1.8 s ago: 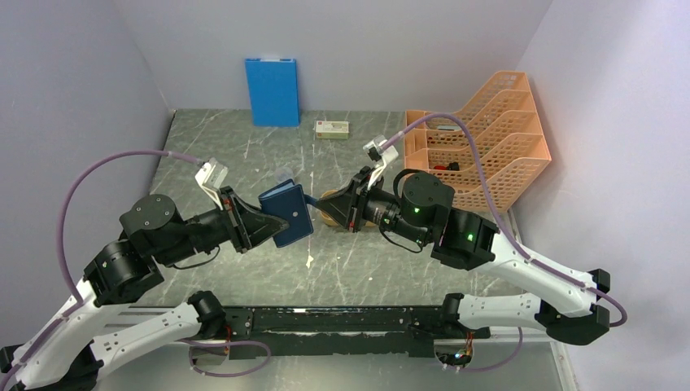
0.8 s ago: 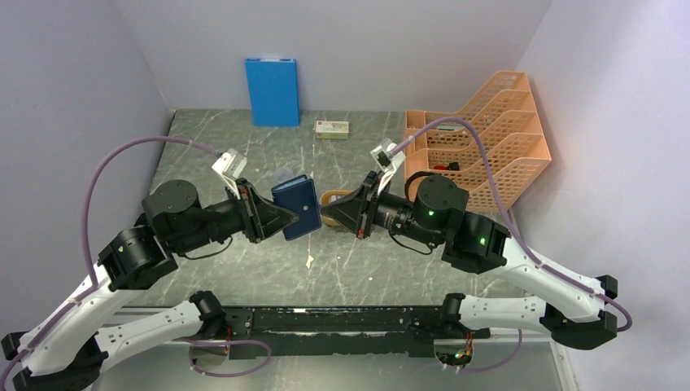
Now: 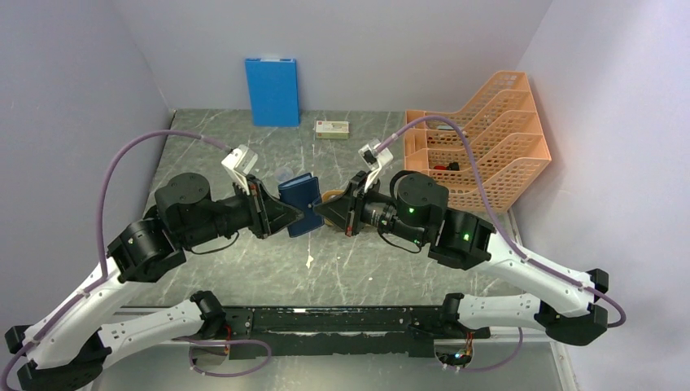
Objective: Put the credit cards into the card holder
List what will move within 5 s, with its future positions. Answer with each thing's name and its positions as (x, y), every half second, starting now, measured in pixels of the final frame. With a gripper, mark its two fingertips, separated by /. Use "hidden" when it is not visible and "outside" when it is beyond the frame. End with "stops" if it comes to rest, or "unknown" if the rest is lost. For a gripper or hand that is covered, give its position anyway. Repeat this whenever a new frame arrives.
robot's right gripper: (315, 207)/(315, 207) (314, 205)/(314, 205) (314, 204)/(314, 204) (315, 202)/(315, 202) (314, 203)/(314, 203) (313, 203)/(313, 203) (309, 205)/(309, 205) (306, 206)/(306, 206) (303, 207)/(303, 207) (301, 209)/(301, 209) (299, 214)/(299, 214)

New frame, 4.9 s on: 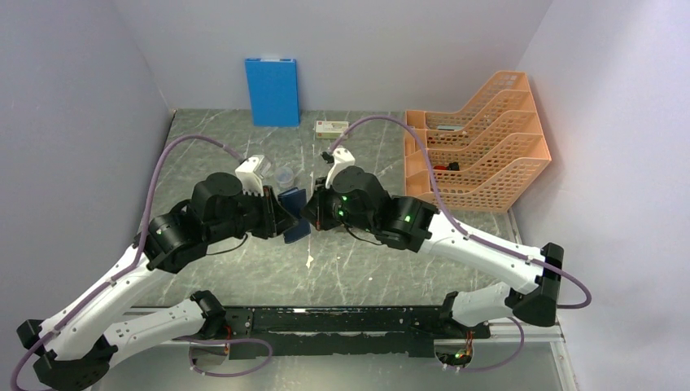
robot's left gripper: (298, 221)/(299, 221) (292, 227)/(294, 227) (288, 230)/(289, 231) (292, 229)/(293, 230) (293, 233)/(294, 234) (297, 235)/(297, 236) (296, 234)/(296, 235) (294, 234)/(294, 236) (292, 236)/(292, 238) (293, 234)/(293, 239) (297, 233)/(296, 247)
robot's right gripper: (299, 214)/(299, 214) (295, 220)/(295, 220) (275, 219)/(303, 212) (314, 234)/(331, 213) (315, 246)/(324, 225) (304, 237)/(309, 222) (297, 233)/(300, 226) (313, 245)/(316, 229) (304, 250)/(305, 241) (303, 248)/(303, 244) (304, 243)/(304, 241)

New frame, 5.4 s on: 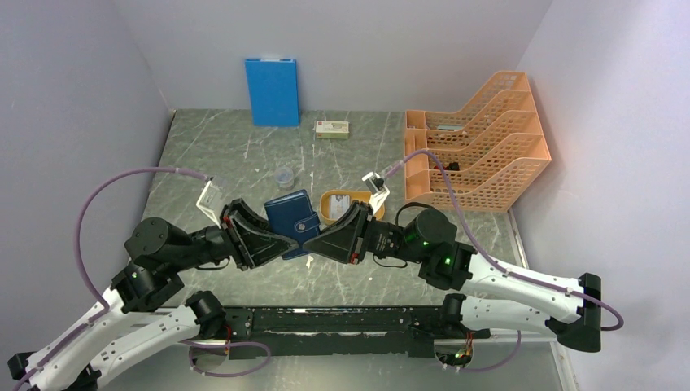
navy blue card holder: (293, 225) (290, 226) (282, 234) (290, 250) (295, 249) (298, 238) (298, 241) (296, 242) stops
robot's left gripper: (299, 236)/(299, 241) (293, 235)/(293, 237) (284, 247)/(285, 247) (290, 258)/(292, 258) (298, 257)/(300, 257) (300, 247)/(302, 246) (289, 252)/(299, 247) (274, 246)/(287, 242) (286, 238)/(291, 237) stops
robot's right gripper: (304, 242)/(305, 240) (308, 251)/(312, 238) (342, 243)/(353, 229) (338, 248)/(353, 237) (347, 245)/(361, 235) (344, 246)/(358, 239) stops

